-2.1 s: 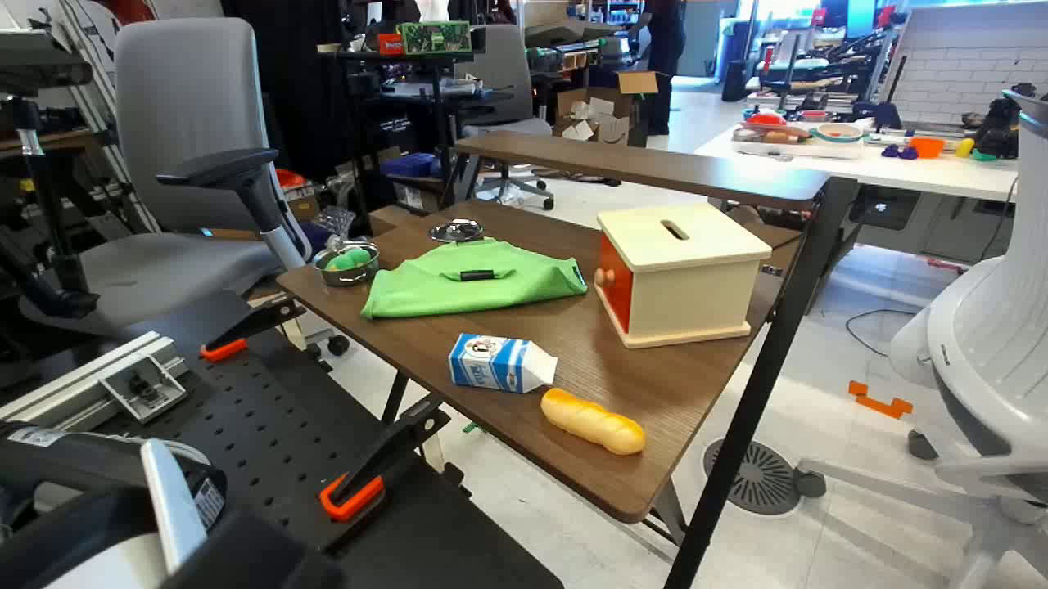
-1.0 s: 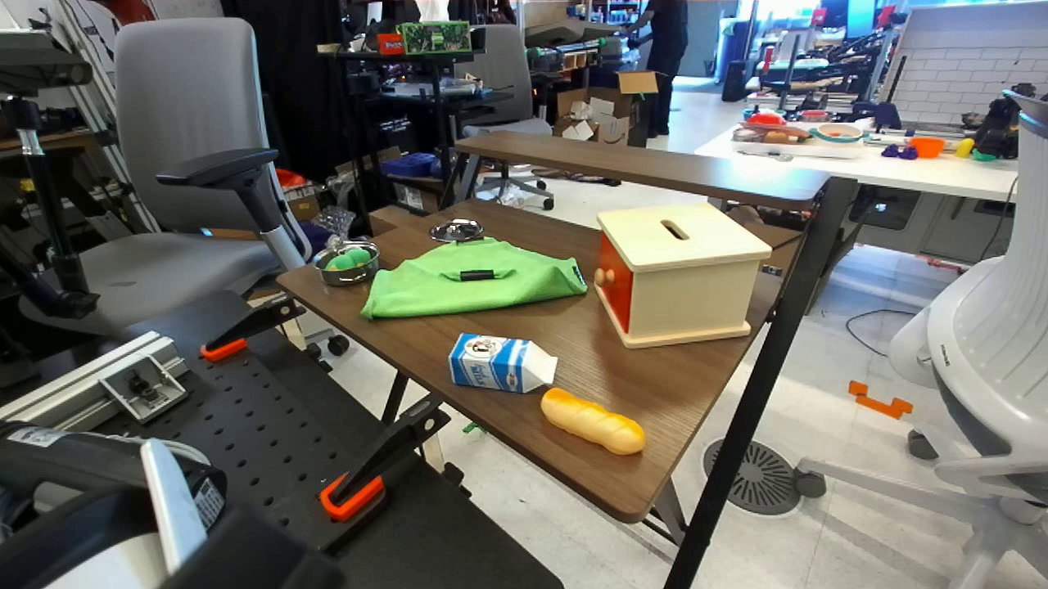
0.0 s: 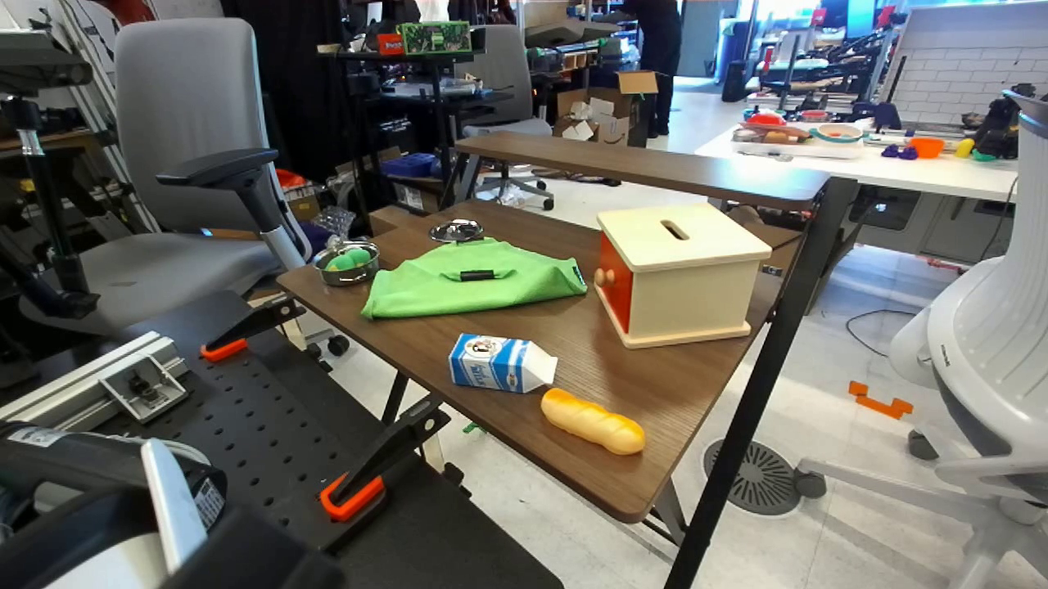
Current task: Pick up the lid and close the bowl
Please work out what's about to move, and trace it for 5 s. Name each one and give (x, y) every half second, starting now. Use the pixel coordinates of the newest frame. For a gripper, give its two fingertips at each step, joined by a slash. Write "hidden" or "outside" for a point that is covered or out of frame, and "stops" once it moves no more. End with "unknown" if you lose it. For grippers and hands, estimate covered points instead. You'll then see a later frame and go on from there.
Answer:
gripper: outside outside (323, 24)/(298, 35) (361, 74)/(336, 77) (401, 124)/(381, 122) (426, 170)/(405, 165) (438, 198)/(412, 190) (455, 210)/(428, 201) (463, 222)/(437, 213) (464, 231)/(447, 224) (465, 225)/(459, 223)

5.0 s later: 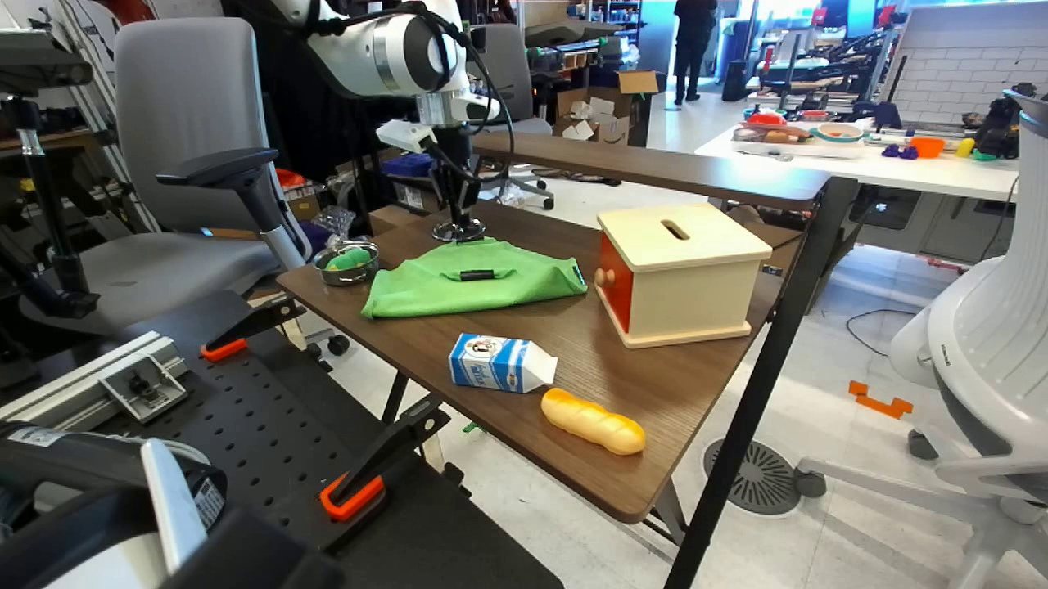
small silver metal lid: (458, 229) (457, 228) (450, 191) (409, 161) (346, 184) (331, 218) (324, 252) (338, 246) (345, 244) stops
gripper: (465, 225)/(459, 223) (463, 225)/(458, 223) (460, 185)/(453, 183) (420, 154)/(412, 153) (356, 172)/(347, 173) (331, 223)/(322, 223) (334, 244)/(326, 244) (346, 241)/(338, 240) (352, 237)/(345, 237) (351, 244)/(344, 243) (355, 245)/(346, 244)

